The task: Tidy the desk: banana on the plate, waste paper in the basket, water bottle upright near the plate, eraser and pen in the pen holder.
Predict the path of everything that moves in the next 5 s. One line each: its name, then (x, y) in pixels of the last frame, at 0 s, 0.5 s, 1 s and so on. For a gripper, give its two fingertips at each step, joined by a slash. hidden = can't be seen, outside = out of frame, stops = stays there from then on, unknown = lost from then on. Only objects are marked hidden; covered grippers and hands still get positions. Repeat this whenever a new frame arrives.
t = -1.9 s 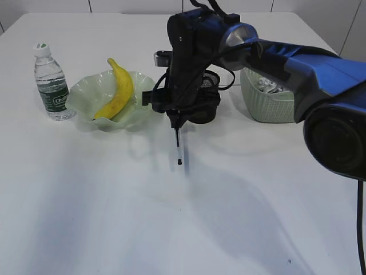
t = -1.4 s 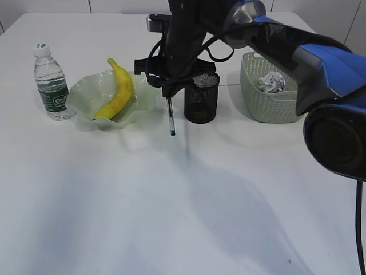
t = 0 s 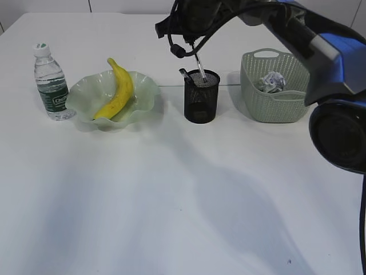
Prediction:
clear pen with black cap: (193, 46) (194, 38) (195, 31) (194, 26) (193, 23) (199, 23) (213, 7) hidden hidden hidden hidden
robot's right gripper: (190, 38)/(193, 37) (191, 18)/(194, 17) (193, 13)/(196, 11) (190, 26)/(193, 25) (190, 14)/(192, 13) (199, 15)/(202, 14) outside outside outside outside outside

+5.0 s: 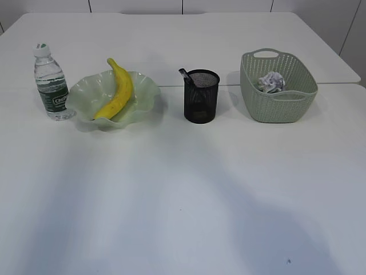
clear pen with black cap: hidden hidden hidden hidden hidden (244, 15) (231, 27) (218, 41) (214, 42) (210, 41) (208, 47)
robot's right gripper: outside outside outside outside outside outside (223, 18)/(227, 17) (221, 31)/(225, 30) (216, 28)/(219, 28) (210, 27)/(214, 27) (215, 38)/(218, 37)

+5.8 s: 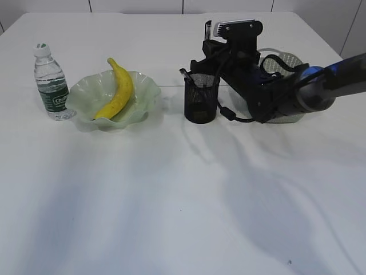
clear pen with black cap: (206, 56) (206, 64) (206, 68) (205, 70) (203, 81) (202, 87) stops
robot's right gripper: (208, 45)/(211, 45) (208, 56)/(211, 55) (208, 58)/(211, 57) (207, 58)/(211, 57) (206, 58)/(212, 57) (205, 58)/(213, 56) (205, 21)/(214, 20) outside outside outside outside

